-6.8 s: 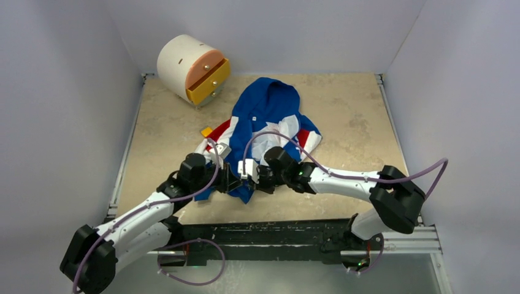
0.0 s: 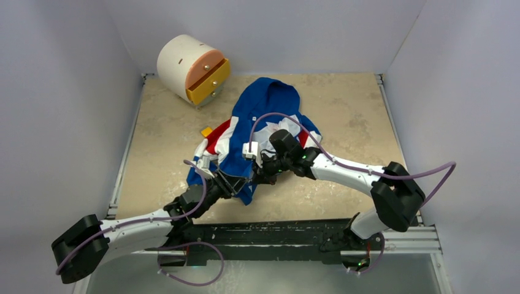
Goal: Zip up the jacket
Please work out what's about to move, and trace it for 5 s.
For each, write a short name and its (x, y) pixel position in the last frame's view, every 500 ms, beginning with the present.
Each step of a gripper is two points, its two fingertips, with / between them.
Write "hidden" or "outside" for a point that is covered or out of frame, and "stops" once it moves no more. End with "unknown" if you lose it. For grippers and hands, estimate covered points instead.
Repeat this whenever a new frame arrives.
robot's left gripper: (244, 178)/(247, 178) (245, 177)/(246, 177) (247, 176)/(248, 176) (251, 179)/(251, 179) (251, 181)/(252, 181) (254, 182)/(255, 182) (255, 181)/(256, 181) (243, 178)/(253, 180) (244, 184)/(252, 183) (253, 196)/(261, 196) (260, 200)/(266, 200)
robot's right gripper: (251, 182)/(251, 182) (251, 182)/(251, 182) (254, 179)/(254, 179) (257, 178)/(257, 178) (259, 177)/(259, 177) (263, 172)/(263, 172) (264, 171)/(264, 171) (269, 181)/(269, 181) (261, 182)/(261, 182) stops

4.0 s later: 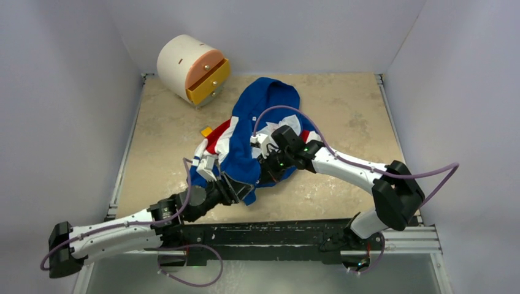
robot's left gripper: (245, 186)/(253, 185) (254, 196)/(262, 196) (260, 200)/(265, 200) (240, 191)/(246, 188) (232, 171)/(238, 169) (244, 183)/(247, 183) (241, 180)/(248, 178) (243, 174)/(251, 171) (244, 172)/(250, 169) (248, 172)/(250, 171) (250, 169)/(251, 169)
robot's right gripper: (261, 181)/(261, 181) (261, 180)/(261, 180) (262, 179)/(262, 179) (262, 179)/(262, 179) (260, 179)/(260, 179) (255, 176)/(255, 176) (255, 176)/(255, 176) (254, 177)/(254, 177) (255, 177)/(255, 177) (255, 177)/(255, 177) (257, 171)/(257, 171)

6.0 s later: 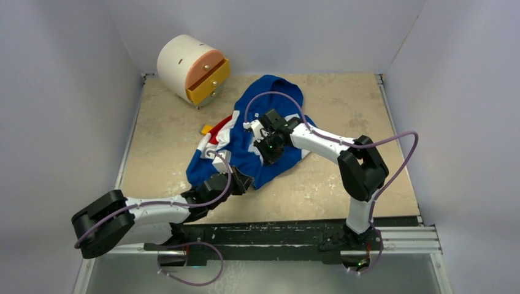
blue, red and white jacket: (253, 134) (257, 131) (260, 127) (261, 118) (263, 109) (266, 119) (270, 161) (271, 171) stops
small yellow block: (207, 129) (207, 129) (207, 129) hidden hidden hidden (219, 117) stops
robot's left gripper: (253, 179)/(254, 179) (238, 170)/(239, 170) (216, 151)/(217, 150) (208, 90)/(209, 90) (257, 41)/(257, 41) (226, 45)/(227, 45) (201, 159)/(202, 159) (194, 152)/(195, 152) (194, 150)/(195, 149) (196, 148)/(198, 148) (198, 147)/(199, 147)
robot's right gripper: (267, 163)/(267, 163) (264, 147)/(264, 147) (250, 127)/(250, 127) (265, 108)/(277, 98) (312, 116)/(329, 112) (314, 113)/(332, 111) (294, 142)/(310, 139) (278, 145)/(294, 143) (286, 138)/(286, 138) (288, 118)/(303, 117) (279, 149)/(293, 149)

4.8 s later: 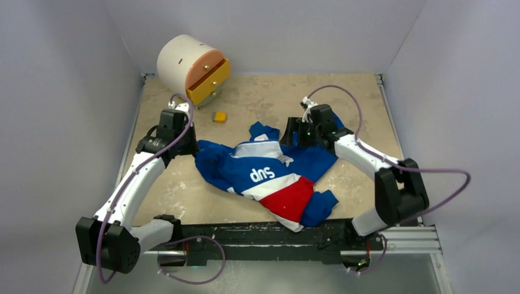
blue, red and white jacket: (271, 171) (270, 165) (269, 159) (267, 153) (266, 147) (265, 140) (263, 134) stops
robot's left gripper: (198, 147)/(199, 147) (198, 145)/(199, 145) (192, 104)/(193, 104) (203, 148)/(204, 148) (191, 140)/(192, 139) stops
robot's right gripper: (281, 141)/(298, 141) (283, 141)/(283, 141) (310, 91)/(310, 91) (310, 136)/(324, 139) (268, 148)/(281, 142) (239, 149)/(247, 146) (231, 149)/(238, 149) (226, 152)/(232, 152) (228, 154)/(235, 156) (230, 150)/(234, 152) (236, 151)/(236, 152)

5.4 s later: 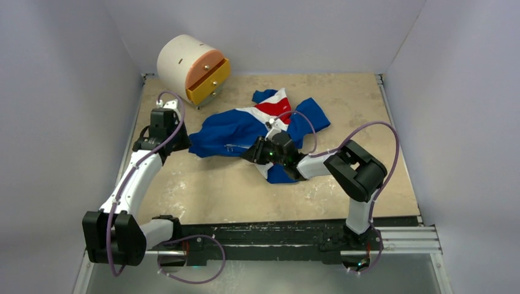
robot's right gripper: (241, 155)/(244, 155) (231, 149)/(234, 150) (228, 149)/(233, 150) (230, 150)/(230, 150) (235, 145)/(235, 145) (235, 146)/(239, 145) (228, 149)/(234, 149) (225, 148)/(231, 148) (222, 150)/(229, 147) (224, 147)/(227, 145) (234, 144)/(236, 143)

